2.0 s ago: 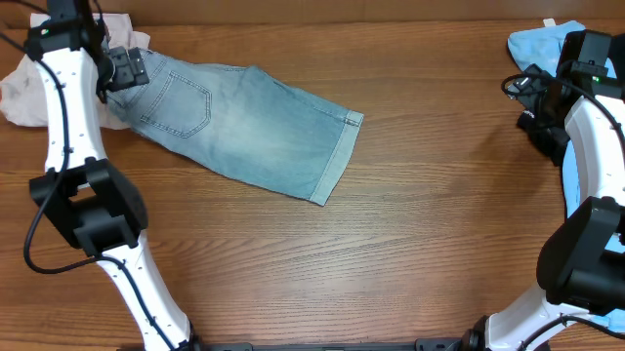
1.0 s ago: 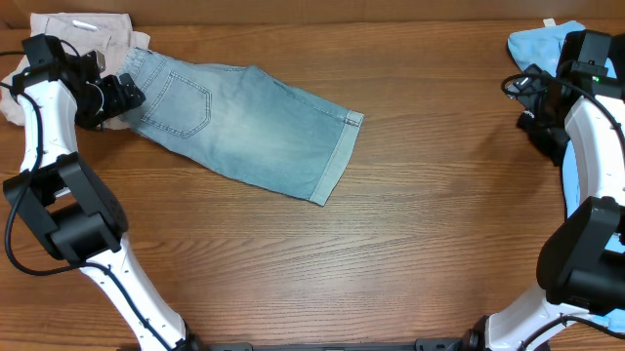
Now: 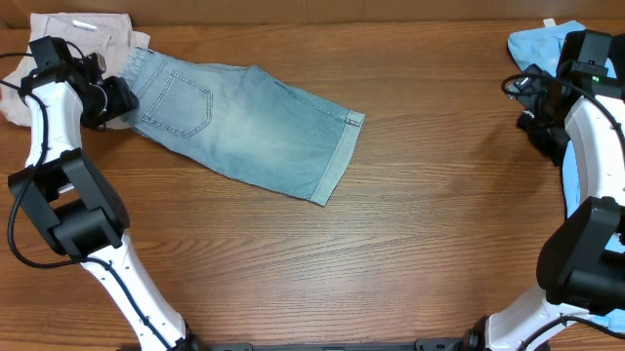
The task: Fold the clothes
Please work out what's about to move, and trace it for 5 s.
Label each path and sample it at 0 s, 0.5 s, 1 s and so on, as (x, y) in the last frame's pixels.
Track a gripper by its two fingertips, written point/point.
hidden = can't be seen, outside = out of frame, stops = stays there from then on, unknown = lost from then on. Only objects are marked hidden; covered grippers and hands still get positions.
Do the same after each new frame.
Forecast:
light blue denim shorts: (244, 125) (244, 125) (242, 130) (266, 144) (291, 149) (302, 161) (313, 165) (326, 171) (353, 185) (364, 190) (364, 190)
robot's left gripper: (118, 111)/(139, 101) (122, 96)/(124, 95) (125, 104)/(126, 103) (163, 96)/(165, 96) (259, 110)/(261, 110) (313, 145)/(315, 145) (338, 152)/(339, 152) (345, 160)/(347, 160) (382, 186)/(384, 187) (390, 212)/(418, 229) (377, 164)/(419, 184)

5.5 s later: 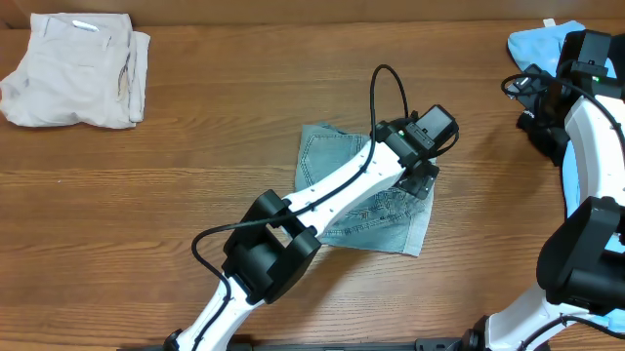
light blue denim shorts: (364, 190) (363, 191) (362, 192) (373, 196) (380, 202) (380, 203) (380, 203) (380, 203) (380, 203) (380, 204) (395, 198)
robot's left gripper: (377, 163)/(417, 182) (391, 183)/(392, 183) (389, 189)/(389, 189) (404, 186)/(404, 186) (401, 206)/(440, 230) (304, 139)/(352, 145) (233, 125)/(280, 117) stops
robot's right gripper: (518, 92)/(554, 123) (518, 92)/(554, 123) (518, 92)/(554, 124) (518, 92)/(554, 123) (516, 86)/(551, 118) (473, 121)/(508, 151) (428, 165)/(468, 182) (409, 202)/(446, 213) (407, 215)/(425, 219) (424, 204)/(425, 204) (429, 192)/(430, 193)

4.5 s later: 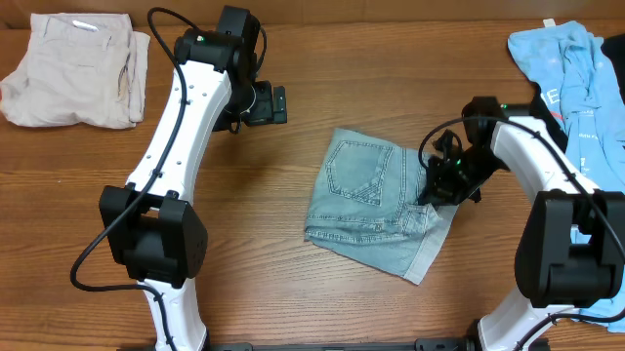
light blue denim shorts: (380, 204) (395, 198) (402, 210) (400, 210) (404, 211) (405, 212) (405, 212) (406, 212) (407, 213) (330, 166) (253, 119)
robot's left gripper: (233, 127)/(281, 120) (233, 126)/(281, 120) (234, 125)/(281, 118) (233, 125)/(281, 119) (263, 124)/(307, 124) (344, 149)/(380, 164) (347, 172)/(379, 183) (360, 189)/(385, 200) (363, 189)/(369, 191) (342, 179)/(342, 179) (226, 89)/(226, 89)
robot's right gripper: (424, 204)/(425, 204) (429, 192)/(430, 193) (437, 236)/(438, 236) (433, 224)/(456, 242) (437, 200)/(477, 233) (506, 148)/(533, 191) stops

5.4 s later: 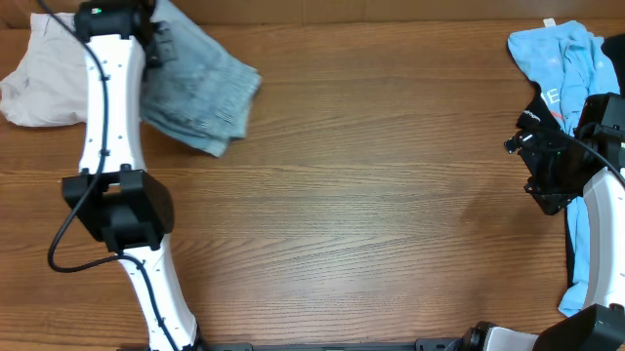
light blue denim shorts: (191, 82) (150, 71) (121, 62) (111, 60) (100, 65) (92, 71) stops
robot's left gripper: (148, 57)/(148, 57) (107, 26)/(107, 26) (67, 21)/(67, 21) (59, 13)/(59, 12) (47, 31)/(47, 31) (6, 60)/(35, 45) (75, 54)/(76, 54) (88, 81)/(105, 73) (72, 70)/(97, 55) (91, 67)/(128, 36) (115, 92)/(157, 69)

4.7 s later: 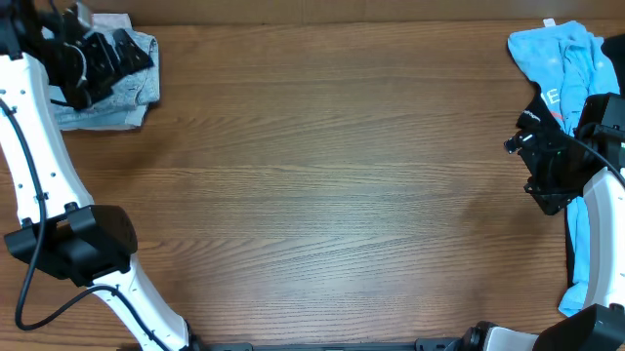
robot's left gripper: (116, 89)/(153, 62) (112, 90)/(163, 73) (221, 162)/(270, 160) (225, 163)/(274, 164) (230, 151)/(275, 168) (219, 160)/(266, 193) (184, 186)/(238, 199) (171, 203)/(224, 210) stops

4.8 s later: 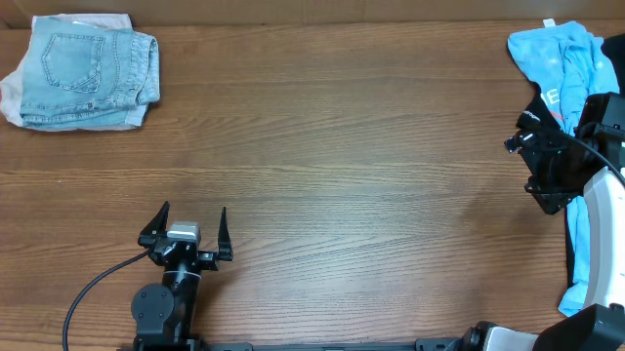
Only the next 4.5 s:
robot's right gripper: (506, 147)/(533, 190) (509, 145)/(536, 188) (511, 122)/(545, 160) (463, 180)/(500, 198) (459, 191)/(504, 197) (454, 197)/(500, 198) (442, 202)/(492, 195) stops

